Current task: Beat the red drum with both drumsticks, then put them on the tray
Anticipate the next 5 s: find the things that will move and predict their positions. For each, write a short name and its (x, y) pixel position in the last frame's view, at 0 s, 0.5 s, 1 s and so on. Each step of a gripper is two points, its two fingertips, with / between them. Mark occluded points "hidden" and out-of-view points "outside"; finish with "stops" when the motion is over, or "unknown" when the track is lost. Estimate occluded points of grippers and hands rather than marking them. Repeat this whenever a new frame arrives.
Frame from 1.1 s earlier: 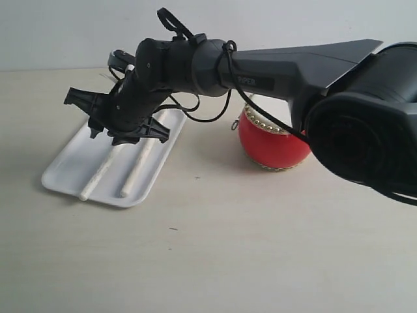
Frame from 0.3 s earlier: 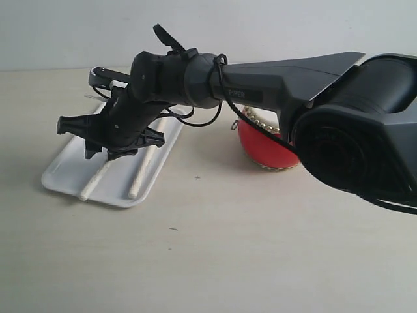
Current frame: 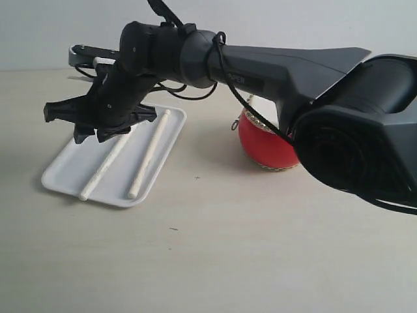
pale wooden drumstick: (111, 156) (111, 156) (113, 155) (118, 149) stops
robot's right gripper: (80, 140)/(103, 140) (63, 209)/(63, 209) (78, 206)/(79, 206) (88, 190)/(88, 190) (95, 166)/(95, 166) (142, 70)/(142, 69) (302, 84)/(302, 84) (367, 113)/(367, 113) stops

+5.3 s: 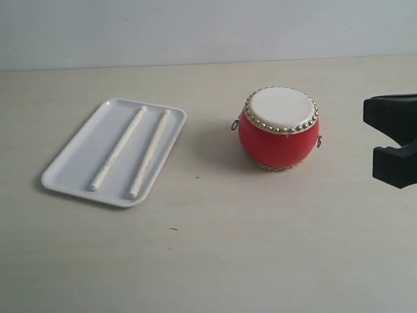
robot's right gripper: (367, 112)/(367, 112) (367, 112)/(367, 112) (367, 112)/(367, 112) (381, 100)/(381, 100) outside outside outside outside outside stops

